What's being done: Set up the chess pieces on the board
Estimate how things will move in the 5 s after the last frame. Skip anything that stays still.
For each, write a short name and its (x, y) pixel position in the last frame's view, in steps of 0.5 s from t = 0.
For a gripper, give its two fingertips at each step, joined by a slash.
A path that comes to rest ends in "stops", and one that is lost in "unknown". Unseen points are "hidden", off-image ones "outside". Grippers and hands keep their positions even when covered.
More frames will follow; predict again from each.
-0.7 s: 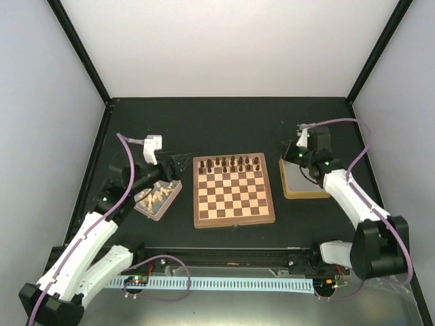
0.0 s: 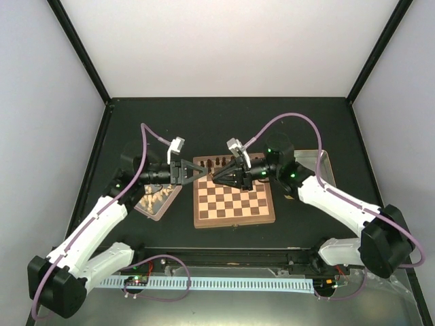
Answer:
dark chess pawn: (211, 177) (211, 179) (210, 179) (211, 177) (211, 174) hidden hidden hidden hidden hidden (217, 170)
left gripper: (207, 169)/(207, 173) (209, 175)/(209, 178) (210, 178)/(210, 181) (211, 175)/(211, 178) (211, 172)/(211, 176) (217, 170)/(217, 175) (220, 169)/(220, 174) (220, 169)/(220, 174) (213, 166)/(211, 175) (201, 162)/(197, 177) (185, 160)/(178, 181)
right gripper: (213, 181)/(213, 177) (212, 183)/(212, 178) (215, 184)/(214, 178) (227, 178)/(226, 171) (239, 172)/(237, 164) (259, 175)/(262, 162) (267, 177)/(273, 163) (266, 177)/(273, 162) (271, 179)/(276, 161) (279, 181)/(281, 160) (289, 184)/(289, 158)

